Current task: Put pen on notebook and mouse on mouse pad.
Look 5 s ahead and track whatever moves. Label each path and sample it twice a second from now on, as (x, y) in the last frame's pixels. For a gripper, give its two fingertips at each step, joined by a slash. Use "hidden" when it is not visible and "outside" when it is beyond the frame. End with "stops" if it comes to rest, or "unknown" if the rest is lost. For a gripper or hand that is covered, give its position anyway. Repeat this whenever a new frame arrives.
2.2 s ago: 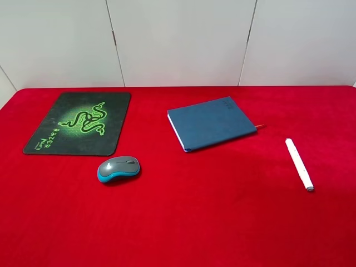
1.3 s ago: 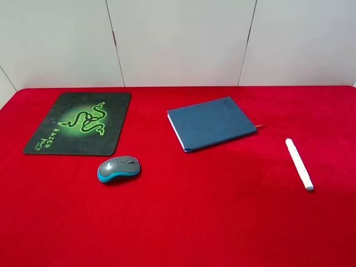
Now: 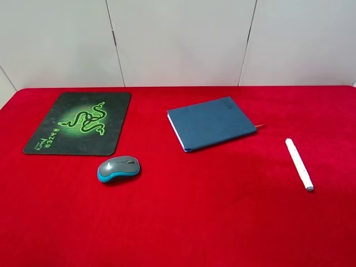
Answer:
left gripper: outside outside (65, 134)/(68, 130) (85, 152)/(88, 144) (100, 170)/(101, 154) (108, 179)/(106, 154) (115, 183)/(111, 156) (121, 188)/(115, 159) (123, 191)/(116, 163) (122, 187)/(117, 165) (121, 182)/(116, 163)

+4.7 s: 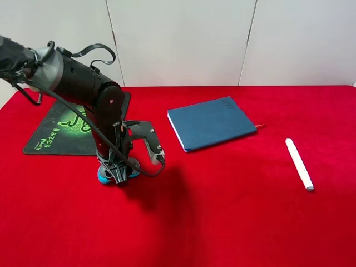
grey and teal computer mouse: (118, 170) (117, 164) (108, 153) (95, 138) (77, 126) (68, 119) (72, 117) (77, 117) (80, 120) stops
left gripper: (121, 185)/(117, 166) (120, 179)/(114, 161) (114, 167)/(105, 150) (104, 150)/(90, 136) (88, 135)/(71, 125) (79, 125)/(60, 118) (83, 121)/(64, 116) (88, 122)/(69, 116) (94, 122)/(62, 116) (84, 109)/(46, 103) (61, 90)/(14, 84)

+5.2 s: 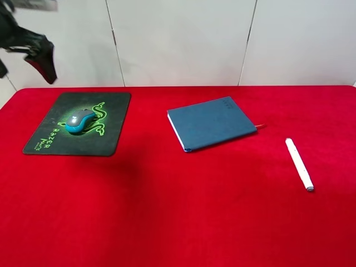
left gripper: (52, 83)/(2, 78) (9, 81)/(0, 78) outside outside outside outside outside outside outside outside outside
right gripper: outside outside outside outside outside outside outside outside outside (338, 110)/(355, 108) (310, 124)/(350, 121)

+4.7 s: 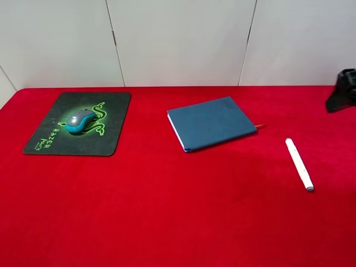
white marker pen: (299, 165) (299, 165) (299, 165) (299, 165) (299, 165) (299, 165) (299, 165) (299, 164) (299, 164) (301, 157) (305, 142)
right gripper: (328, 110)/(355, 108) (297, 134)/(345, 131) (290, 145)/(335, 142) (284, 157)/(326, 154) (278, 166)/(318, 163) (276, 167)/(315, 164) (277, 167)/(313, 165) (282, 167)/(309, 165) (289, 167)/(305, 165) (295, 159)/(304, 158) (299, 143)/(310, 142)

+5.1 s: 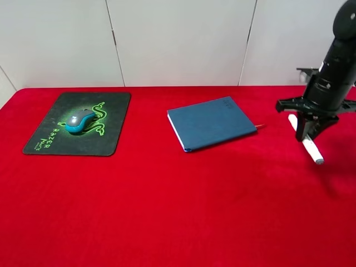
white marker pen: (305, 139) (274, 122) (242, 105) (223, 106) (219, 113) (219, 118) stops
right gripper: (299, 141)/(310, 139) (268, 124)/(278, 123) (236, 108)/(246, 106) (219, 109)/(227, 108) (215, 116)/(223, 115) (214, 120)/(224, 118) (210, 120)/(228, 117) (205, 119)/(231, 115) (204, 115)/(236, 110) (207, 105)/(241, 100) (211, 95)/(246, 90)

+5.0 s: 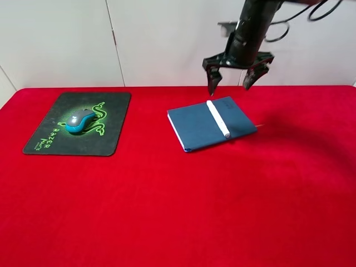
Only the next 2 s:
right gripper: (211, 95)/(246, 90) (262, 126)/(285, 123) (313, 157)/(325, 156) (354, 182)/(355, 182) outside

